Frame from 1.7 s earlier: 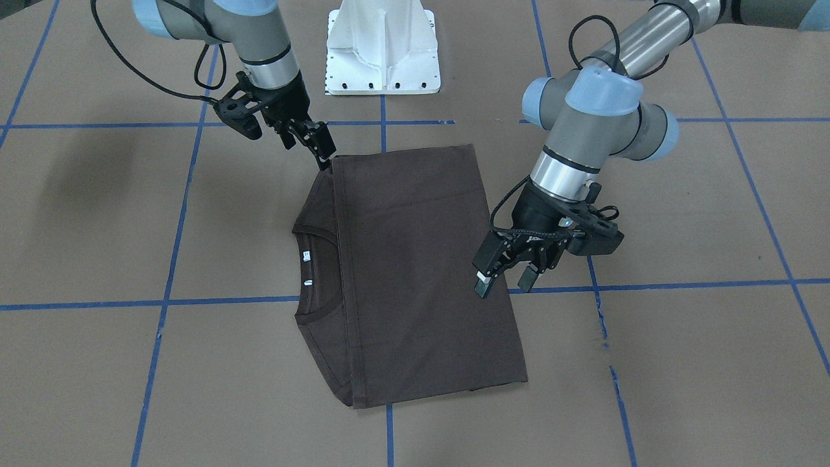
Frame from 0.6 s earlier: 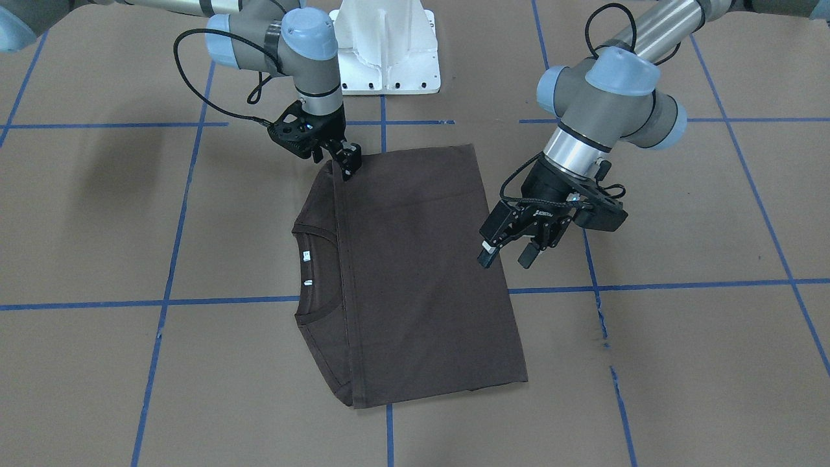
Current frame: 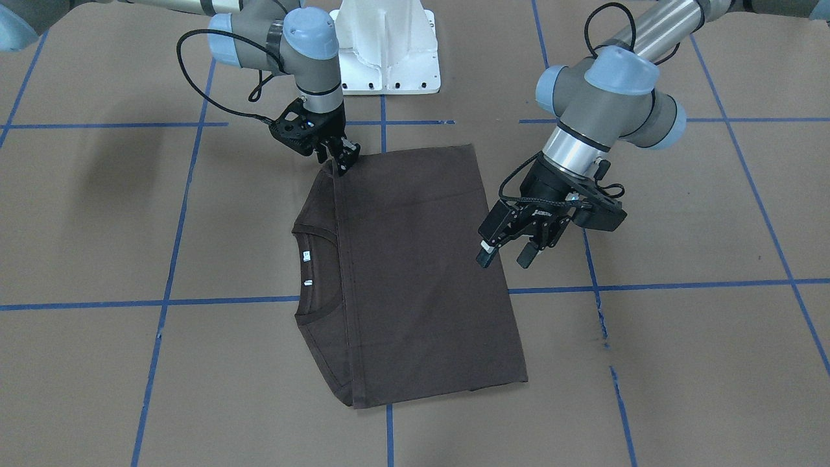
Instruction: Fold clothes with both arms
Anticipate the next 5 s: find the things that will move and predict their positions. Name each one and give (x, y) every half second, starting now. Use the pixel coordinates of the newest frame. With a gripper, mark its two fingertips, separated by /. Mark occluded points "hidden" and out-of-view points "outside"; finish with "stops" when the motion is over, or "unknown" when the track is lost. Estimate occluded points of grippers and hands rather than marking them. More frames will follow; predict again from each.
dark brown T-shirt: (406, 276) (403, 273) (400, 268) (395, 259) (389, 248) (382, 237) (380, 232) (380, 232) (380, 232) (380, 232) (379, 225)
robot's left gripper: (519, 267)/(482, 265) (518, 267)/(480, 265) (516, 266)/(478, 264) (489, 229)/(455, 227) (461, 150)/(432, 153) (470, 123)/(444, 130) (466, 116)/(443, 123) (461, 113)/(442, 119) (459, 116)/(444, 121) (452, 121)/(451, 121) (446, 116)/(446, 116)
robot's right gripper: (343, 174)/(324, 163) (338, 171)/(327, 165) (334, 165)/(332, 164) (320, 147)/(318, 146) (323, 124)/(322, 123) (325, 120)/(324, 120) stops

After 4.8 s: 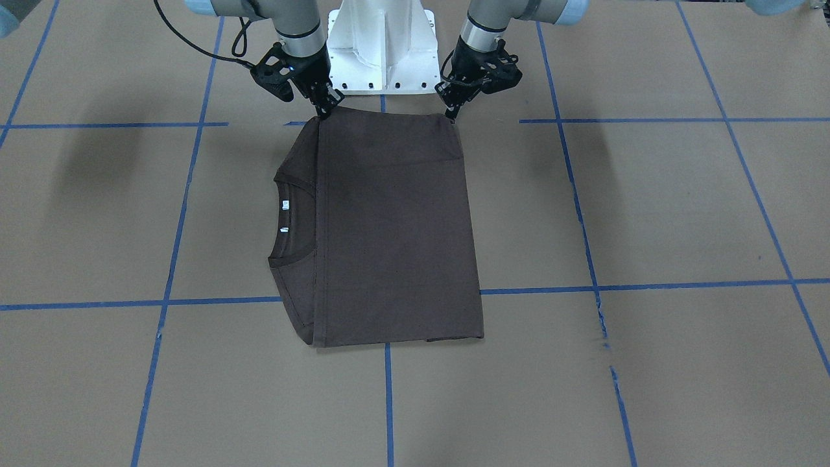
dark brown T-shirt: (380, 231) (377, 215) (373, 199) (373, 215) (373, 231) (373, 241) (372, 248) stops
robot's left gripper: (449, 119)/(449, 119) (440, 99)/(440, 99) (438, 66)/(438, 66) (444, 112)/(444, 112) (460, 191)/(459, 191) (512, 310)/(484, 315) (557, 304)/(507, 307) (712, 280)/(655, 268) outside outside outside
robot's right gripper: (326, 118)/(324, 118) (322, 111)/(321, 110) (313, 94)/(312, 93) (303, 135)/(302, 134) (305, 211)/(304, 210) (319, 332)/(294, 315) (265, 362)/(225, 336) (95, 358)/(51, 339) outside outside outside

